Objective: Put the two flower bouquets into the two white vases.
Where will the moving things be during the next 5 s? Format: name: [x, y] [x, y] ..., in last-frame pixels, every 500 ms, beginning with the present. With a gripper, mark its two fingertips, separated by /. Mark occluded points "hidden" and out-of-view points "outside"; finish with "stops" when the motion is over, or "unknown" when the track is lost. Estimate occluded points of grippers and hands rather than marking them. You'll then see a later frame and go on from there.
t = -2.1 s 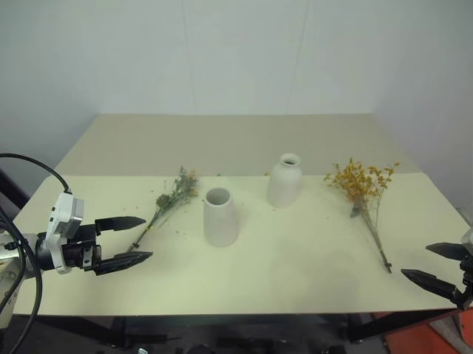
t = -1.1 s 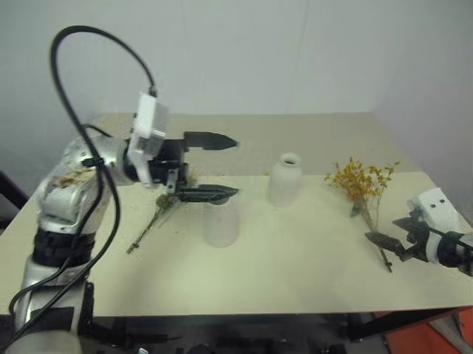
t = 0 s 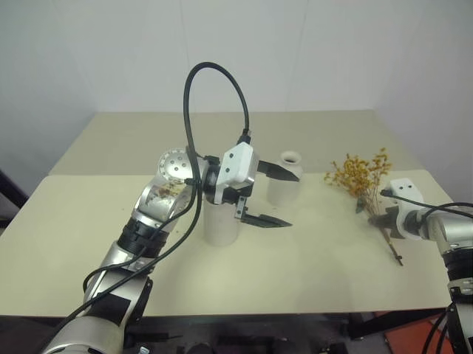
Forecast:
yellow flower bouquet: [367, 195] [384, 100] [370, 43] [349, 57] [322, 78] [305, 94] [272, 113] [271, 124] [285, 128] [290, 128] [302, 130]
left gripper: [300, 180]/[293, 225] [277, 161]/[275, 206] [245, 141]/[256, 176] [236, 138]/[250, 170] [234, 139]/[248, 171] [234, 140]/[248, 172] [233, 141]/[248, 172] [228, 130]/[244, 162] [184, 108]/[210, 137] [111, 190]/[139, 209] [131, 213]/[150, 223]
right gripper: [374, 218]/[369, 221] [381, 138]/[375, 140] [341, 78]/[336, 76] [312, 96]/[307, 94] [295, 120]/[290, 119] [285, 133]/[279, 131] [297, 132]/[270, 139] [328, 142]/[296, 149] [331, 166]/[302, 184] [291, 213]/[280, 247] [283, 215]/[274, 248]

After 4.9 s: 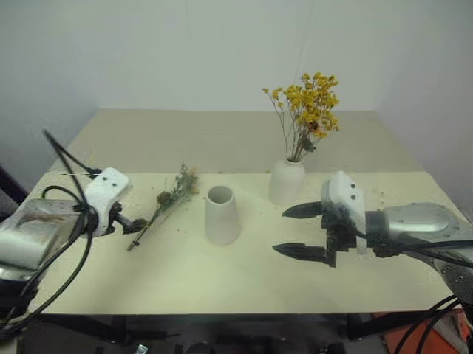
green mixed flower bouquet: [168, 202] [168, 202] [171, 204] [173, 186] [160, 63] [169, 58] [197, 79] [217, 113] [223, 145] [235, 176] [236, 174]
left gripper: [127, 212]/[146, 223] [145, 215]/[163, 226] [164, 215]/[170, 219] [158, 196]/[163, 199] [164, 103]/[168, 107] [187, 79]/[191, 81] [211, 118]/[215, 121] [225, 155]/[229, 158] [219, 168]/[223, 178] [210, 169]/[214, 195] [168, 176]/[176, 207]
right gripper: [282, 215]/[272, 247] [291, 215]/[280, 251] [294, 212]/[283, 249] [295, 209]/[283, 246] [297, 193]/[280, 226] [294, 184]/[271, 212] [296, 187]/[272, 214] [296, 189]/[272, 217] [295, 191]/[272, 219] [293, 192]/[271, 219] [320, 203]/[299, 232]

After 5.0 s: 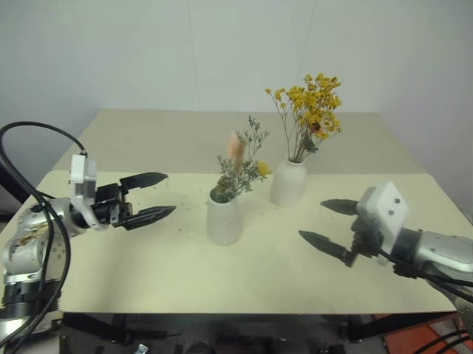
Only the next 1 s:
left gripper: [168, 176]/[176, 207] [155, 187]/[165, 219] [146, 178]/[158, 212]
right gripper: [320, 203]/[299, 232] [417, 225]/[392, 254] [460, 212]/[432, 241]

